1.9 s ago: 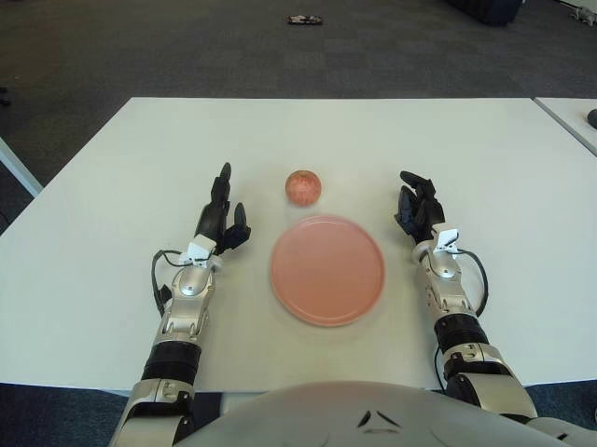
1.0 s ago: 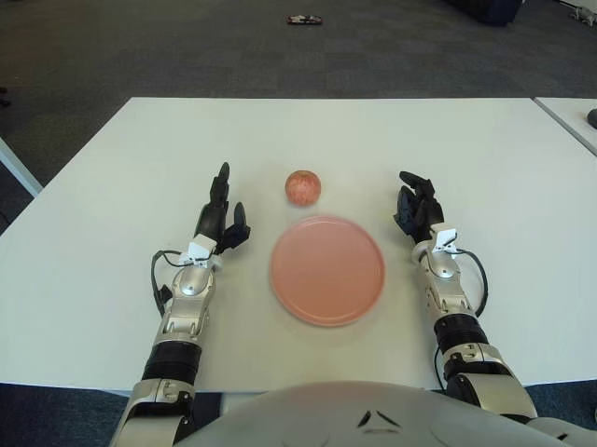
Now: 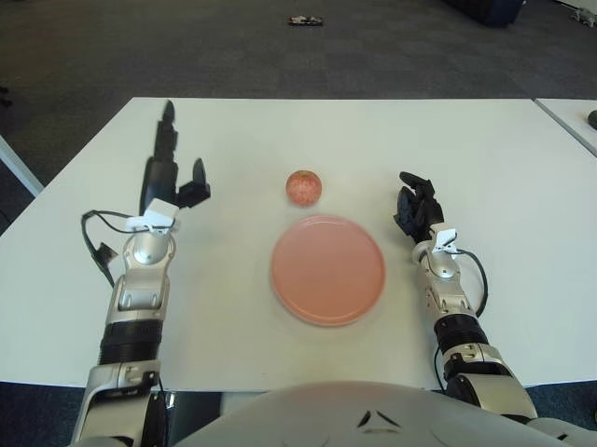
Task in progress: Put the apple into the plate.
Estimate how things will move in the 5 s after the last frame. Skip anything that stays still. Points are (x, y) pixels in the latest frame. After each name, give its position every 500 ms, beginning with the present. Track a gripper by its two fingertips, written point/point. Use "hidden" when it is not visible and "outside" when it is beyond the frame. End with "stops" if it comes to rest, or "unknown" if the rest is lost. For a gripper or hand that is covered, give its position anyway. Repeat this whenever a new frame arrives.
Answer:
left gripper: (199, 159)/(169, 102) (203, 119)/(161, 44) (221, 99)/(181, 12) (266, 114)/(242, 37) (295, 131)/(281, 68) (308, 143)/(298, 89) (313, 152)/(307, 105) (311, 156)/(308, 115) (310, 163)/(308, 124) (311, 169)/(309, 133) (309, 176)/(308, 141)
right gripper: (404, 188)/(400, 174) (403, 187)/(399, 173) (402, 186)/(398, 172) (398, 184)/(394, 171) (395, 185)/(395, 169) (390, 187)/(394, 169) (386, 188)/(394, 169) (384, 189)/(396, 169) stops

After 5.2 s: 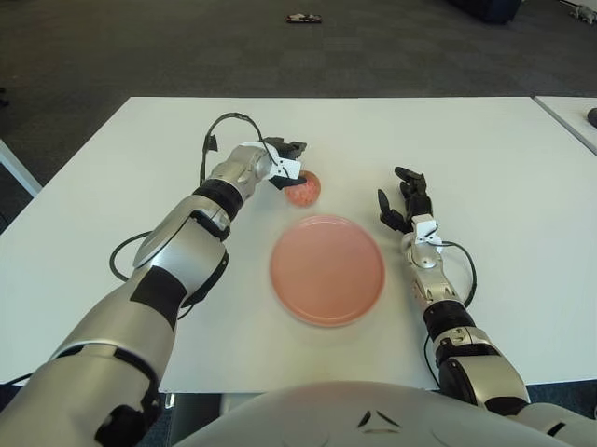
left gripper: (306, 180)/(306, 144) (298, 205)/(311, 162) (284, 204)/(313, 152) (283, 204)/(316, 150) (284, 201)/(318, 146) (285, 210)/(320, 156) (285, 214)/(314, 158) (284, 213)/(313, 157) (285, 214)/(318, 158) (286, 214)/(322, 159) (292, 216)/(329, 159)

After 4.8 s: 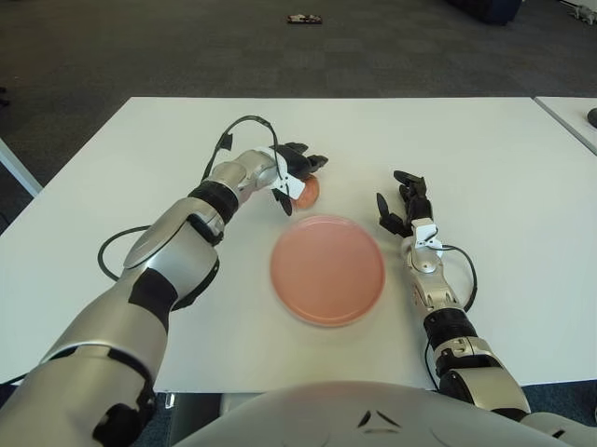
left gripper: (290, 215)/(327, 159) (294, 216)/(332, 159) (290, 218)/(326, 160) (286, 217)/(318, 159) (282, 216)/(311, 157) (282, 216)/(312, 157) (284, 216)/(314, 158) (286, 217)/(317, 159) (292, 219)/(318, 162) (298, 218)/(317, 167) (299, 213)/(315, 172)

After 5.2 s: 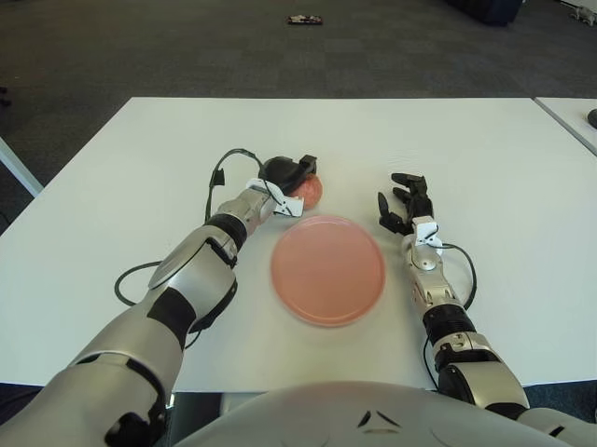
red apple: (305, 191) (305, 191) (305, 191) (301, 189) (295, 174) (298, 156) (308, 151) (318, 162) (326, 186) (324, 205) (321, 224)
left gripper: (298, 210)/(315, 172) (298, 210)/(316, 173) (298, 210)/(316, 173) (293, 208)/(312, 172) (291, 196)/(307, 157) (297, 180)/(312, 137) (306, 176)/(326, 130) (313, 189)/(340, 142) (316, 212)/(350, 169) (311, 229)/(349, 189) (305, 246)/(346, 209)

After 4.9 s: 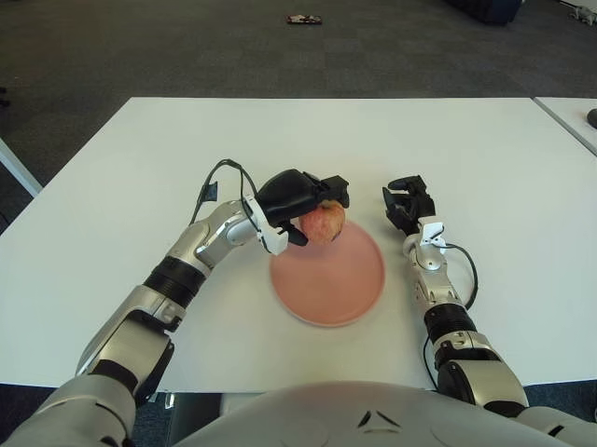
red apple: (322, 221) (318, 238) (317, 249) (319, 250) (320, 250) (324, 255) (324, 255) (323, 251) stops
left gripper: (306, 243)/(347, 206) (301, 258)/(344, 224) (300, 268)/(344, 235) (302, 268)/(347, 238) (303, 268)/(348, 238) (307, 275)/(351, 239) (308, 276)/(357, 231) (308, 272)/(365, 217) (308, 262)/(362, 202) (305, 245)/(352, 173) (292, 220)/(328, 146)

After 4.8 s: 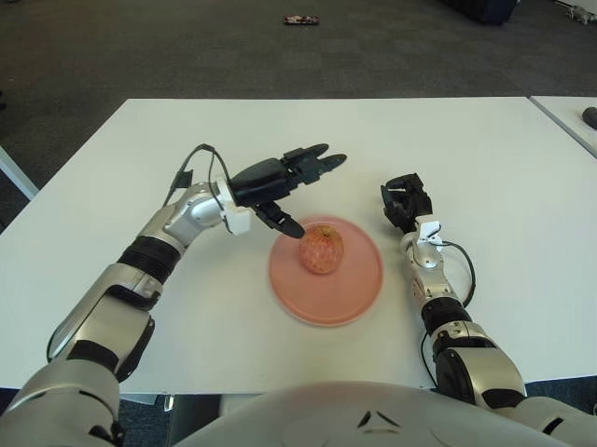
left gripper: (303, 235)/(346, 156) (276, 197)/(300, 131) (250, 159)/(254, 105) (241, 162)/(233, 118) (244, 191)/(231, 155) (245, 200)/(232, 167) (245, 203)/(234, 169) stops
right gripper: (382, 186)/(386, 183) (382, 186)/(386, 183) (382, 185)/(385, 183) (382, 185)/(385, 183) (381, 184)/(384, 183) (381, 184)/(384, 183) (381, 185)/(384, 183) (381, 186)/(384, 184) (386, 188)/(389, 173) (389, 189)/(391, 168) (391, 190)/(392, 165)

